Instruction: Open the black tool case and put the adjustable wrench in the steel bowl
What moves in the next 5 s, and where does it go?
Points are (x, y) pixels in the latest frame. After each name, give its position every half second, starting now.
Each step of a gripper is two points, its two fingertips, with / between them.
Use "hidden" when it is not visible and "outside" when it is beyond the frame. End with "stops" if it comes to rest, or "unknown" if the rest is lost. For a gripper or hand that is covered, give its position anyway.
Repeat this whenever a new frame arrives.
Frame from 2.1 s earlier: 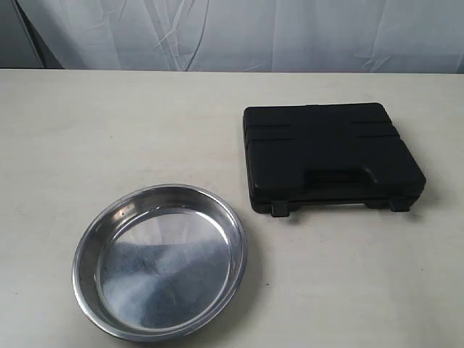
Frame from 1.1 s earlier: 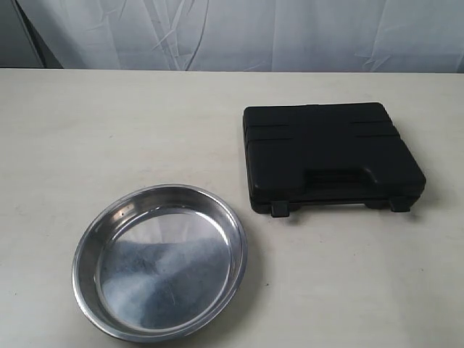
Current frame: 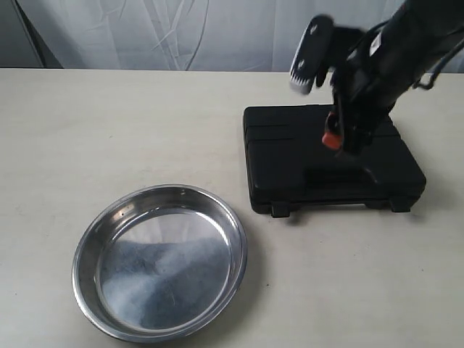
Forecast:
black tool case: (333, 157) (333, 157) (333, 157) (333, 157) (334, 158) (342, 164) (354, 185) (355, 171) (352, 157) (349, 142) (346, 132)
black-handled adjustable wrench: hidden hidden hidden hidden hidden hidden (347, 184) (349, 185) (344, 179) (339, 174) (337, 173)
robot's right gripper: (329, 142)/(340, 104) (328, 188)/(332, 153) (324, 204)/(327, 172) (325, 215)/(327, 182) (322, 206)/(323, 192) (327, 183)/(328, 169) (342, 167)/(343, 154) (354, 123)/(355, 111) (350, 87)/(351, 77) (341, 72)/(341, 62) (341, 47)/(341, 34)

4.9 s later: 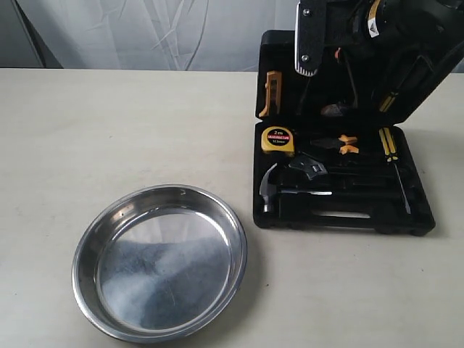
black tool case: (347, 133) (343, 129) (339, 126) (338, 122) (338, 119) (340, 117) (347, 115) (341, 114) (334, 135) stops
black-handled adjustable wrench: (337, 173) (334, 170) (333, 169) (331, 168) (331, 167) (333, 167) (339, 168) (334, 165) stops
robot's right gripper: (340, 50)/(341, 37) (336, 44)/(336, 31) (329, 41)/(329, 27) (329, 31)/(330, 17) (333, 36)/outside (336, 26)/outside (354, 16)/outside (327, 21)/outside (332, 3)/outside (362, 19)/(365, 17) (366, 95)/(366, 95)

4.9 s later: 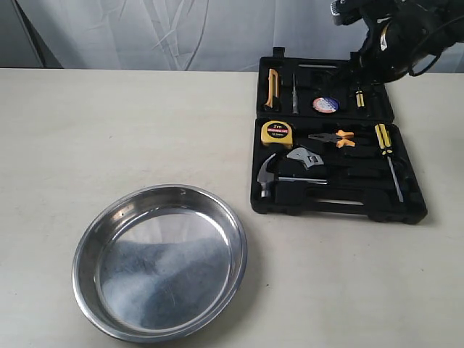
robot's right gripper: (368, 72)/(368, 72) (314, 151)/(314, 151) (298, 45)/(298, 45) (380, 97)/(380, 97) (305, 140)/(305, 140) (337, 63)/(337, 63) (331, 143)/(331, 143) (329, 153)/(337, 131) (344, 165)/(347, 141) (336, 169)/(339, 145) (335, 176)/(336, 152)

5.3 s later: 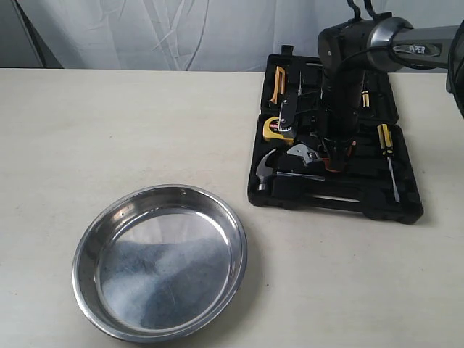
black tool case: (334, 137) (329, 139) (325, 141) (321, 143) (318, 146) stops
black-handled adjustable wrench: (333, 163) (327, 162) (322, 160) (313, 156) (293, 142) (227, 171) (188, 200) (157, 227) (157, 236) (159, 244) (162, 254)
robot's right gripper: (335, 177)/(335, 154) (335, 175)/(335, 164) (326, 175)/(327, 164) (316, 165)/(318, 154) (289, 155)/(291, 145) (218, 184)/(220, 172) (170, 224)/(171, 209) (148, 243)/(148, 227) (148, 252)/(149, 237) (148, 251)/(149, 236) (148, 254)/(150, 232)

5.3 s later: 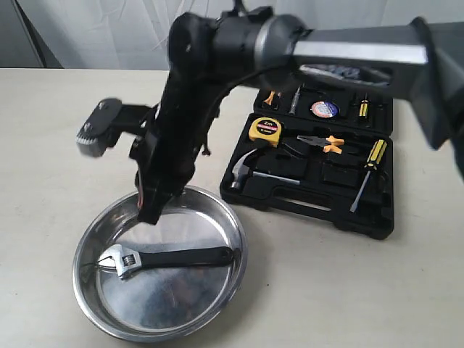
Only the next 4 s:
robot's right gripper: (143, 217)/(143, 216) (292, 101)/(292, 101) (395, 151)/(395, 151) outside outside outside stops

